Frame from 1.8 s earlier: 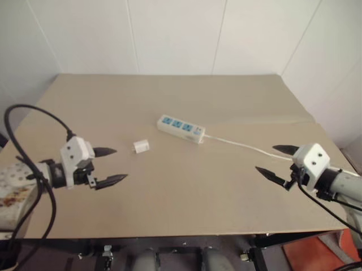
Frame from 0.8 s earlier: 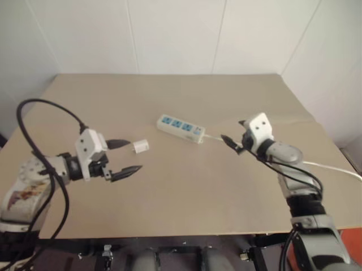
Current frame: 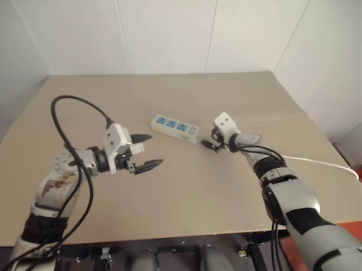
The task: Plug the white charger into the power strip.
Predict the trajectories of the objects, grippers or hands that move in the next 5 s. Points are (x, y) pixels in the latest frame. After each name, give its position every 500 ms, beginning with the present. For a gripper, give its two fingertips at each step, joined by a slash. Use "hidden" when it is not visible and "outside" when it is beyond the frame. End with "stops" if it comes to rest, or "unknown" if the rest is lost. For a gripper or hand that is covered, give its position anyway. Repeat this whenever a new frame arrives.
white power strip: (175, 129) (176, 129) (176, 144) (174, 171) (176, 171) (177, 171) (177, 171) (177, 171) (177, 170) (176, 170) (173, 174)
left gripper: (153, 137)/(164, 160) (150, 137)/(162, 160) (148, 137)/(160, 161) (149, 138)/(161, 162) (145, 139)/(157, 162) (137, 137)/(149, 160) (138, 138)/(149, 161) (138, 138)/(149, 161) (137, 138)/(149, 162) (137, 139)/(148, 162) (129, 116)/(137, 138)
right gripper: (213, 131)/(200, 142) (206, 140)/(200, 145) (205, 157)/(203, 159) (212, 172)/(210, 181) (220, 161)/(216, 180) (220, 161)/(211, 177) (211, 163)/(202, 181) (202, 164)/(193, 185) (198, 165)/(190, 186) (196, 165)/(188, 184) (194, 167)/(186, 187)

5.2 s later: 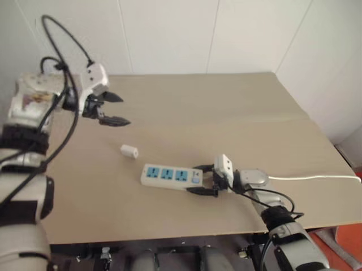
white power strip: (172, 177) (177, 182) (177, 183) (177, 183) (177, 183) (178, 183) (176, 184) (169, 187) stops
white charger: (130, 151) (134, 150) (134, 150) (134, 150) (135, 150) (137, 151) (142, 144) (162, 127) (177, 135) (184, 155) (183, 173)
left gripper: (123, 100)/(131, 123) (131, 141)/(121, 151) (138, 143)/(131, 154) (140, 145)/(134, 157) (140, 146)/(136, 157) (141, 147)/(138, 158) (147, 142)/(144, 151) (168, 123)/(168, 134) (183, 125)/(187, 137) (189, 145)/(194, 155) (188, 164)/(191, 174)
right gripper: (192, 168)/(186, 189) (197, 172)/(191, 194) (197, 174)/(191, 196) (197, 175)/(191, 197) (198, 175)/(191, 197) (199, 175)/(192, 197) (197, 176)/(190, 197) (189, 175)/(185, 198) (187, 172)/(184, 195) stops

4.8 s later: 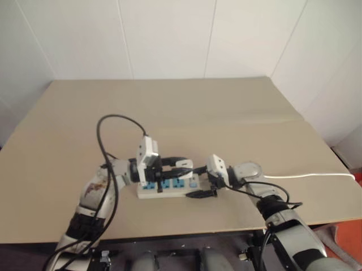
white charger: (184, 169) (180, 178) (180, 179) (180, 180) (180, 181) (179, 181) (179, 182) (178, 183) (178, 183) (178, 183) (182, 183)
left gripper: (189, 160)/(193, 169) (186, 170)/(188, 180) (186, 171)/(189, 181) (185, 171)/(188, 181) (185, 172)/(188, 182) (184, 173)/(187, 183) (184, 174)/(187, 184) (183, 175)/(186, 185) (180, 175)/(183, 190) (175, 174)/(179, 195) (169, 168)/(169, 193)
right gripper: (187, 173)/(184, 195) (187, 173)/(185, 195) (187, 173)/(185, 195) (187, 173)/(185, 195) (186, 173)/(185, 195) (186, 173)/(184, 195) (186, 174)/(184, 196) (186, 174)/(184, 196) (186, 174)/(184, 196) (186, 174)/(184, 198) (195, 173)/(193, 197)

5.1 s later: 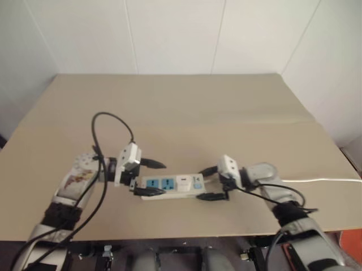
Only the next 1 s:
left gripper: (167, 167)/(166, 192) (140, 164)/(140, 190) (120, 169)/(123, 197)
right gripper: (198, 173)/(196, 197) (244, 165)/(239, 190) (275, 172)/(266, 195)

